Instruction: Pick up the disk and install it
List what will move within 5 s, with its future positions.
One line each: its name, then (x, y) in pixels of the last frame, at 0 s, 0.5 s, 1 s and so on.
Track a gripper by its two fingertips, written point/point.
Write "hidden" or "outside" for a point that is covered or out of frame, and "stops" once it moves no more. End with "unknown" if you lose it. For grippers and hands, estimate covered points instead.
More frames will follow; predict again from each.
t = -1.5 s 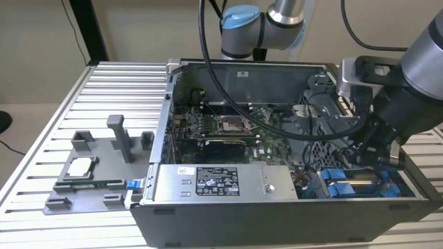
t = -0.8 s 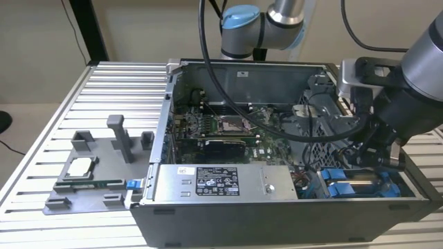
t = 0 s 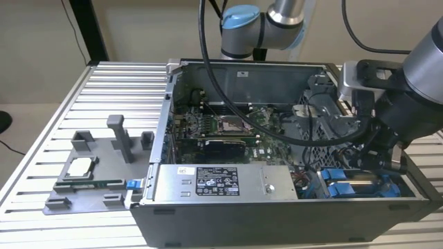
black robot gripper: (350, 172)/(347, 165) (351, 173)/(347, 163) (351, 174)/(346, 161) (351, 175)/(345, 158) (352, 175)/(344, 157) (352, 175)/(344, 157) (354, 176)/(347, 160) (357, 177)/(350, 163) (356, 176)/(351, 165) stops

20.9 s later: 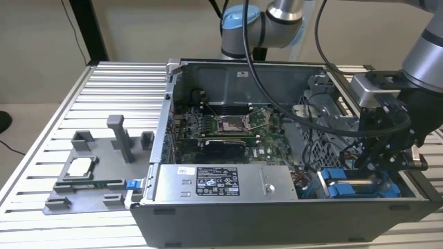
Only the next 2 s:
black robot gripper: (358, 176)/(356, 170) (360, 175)/(358, 170) (365, 166)/(363, 161) stops

